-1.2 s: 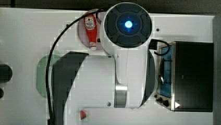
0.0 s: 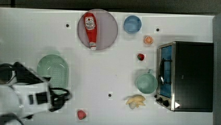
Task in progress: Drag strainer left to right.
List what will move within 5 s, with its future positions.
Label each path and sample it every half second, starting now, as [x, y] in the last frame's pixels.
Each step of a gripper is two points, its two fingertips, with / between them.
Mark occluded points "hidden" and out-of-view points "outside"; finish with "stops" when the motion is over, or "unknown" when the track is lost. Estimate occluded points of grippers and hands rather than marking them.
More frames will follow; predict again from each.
green oval strainer: [53, 76] [53, 76] [53, 76] [53, 76] [54, 77] [58, 77] [68, 77] [81, 77] [95, 77] [106, 77] [114, 78]
gripper: [61, 96]/[42, 82] [44, 97]/[33, 83] [45, 91]/[41, 76] [55, 92]/[53, 77] [64, 88]/[64, 75] [68, 86]/[69, 72] [79, 85]/[80, 71] [91, 83]/[92, 70] [107, 85]/[108, 71] [116, 83]/[117, 70] [124, 84]/[125, 70]

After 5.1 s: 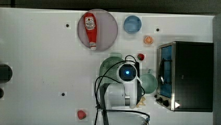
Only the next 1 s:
gripper: [124, 83]/[124, 69] [127, 88]/[123, 73] [127, 87]/[118, 68]

